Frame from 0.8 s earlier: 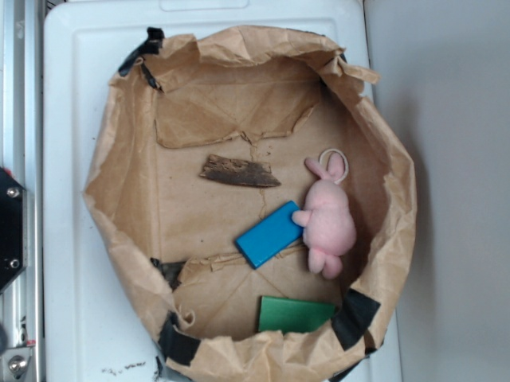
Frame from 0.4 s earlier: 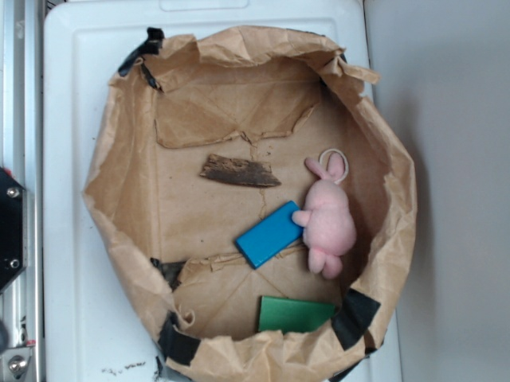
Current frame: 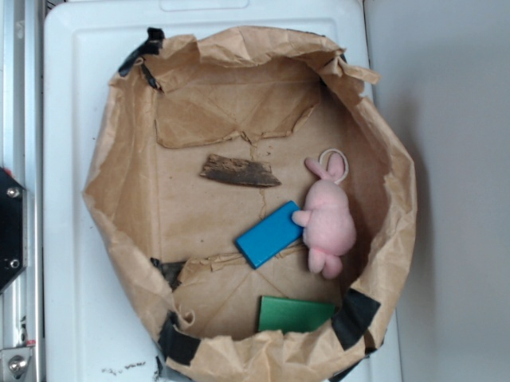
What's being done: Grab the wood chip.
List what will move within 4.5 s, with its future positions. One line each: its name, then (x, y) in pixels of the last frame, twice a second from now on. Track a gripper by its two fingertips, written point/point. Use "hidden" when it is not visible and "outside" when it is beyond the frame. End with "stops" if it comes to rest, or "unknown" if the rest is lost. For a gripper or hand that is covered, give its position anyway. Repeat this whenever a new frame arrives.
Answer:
robot's right gripper: outside outside outside (112, 237)/(93, 339) (210, 223)/(171, 305) (225, 214)/(187, 291) (272, 207)/(245, 274) (270, 204)/(241, 269) (253, 176)/(229, 240) (259, 184)/(238, 243)

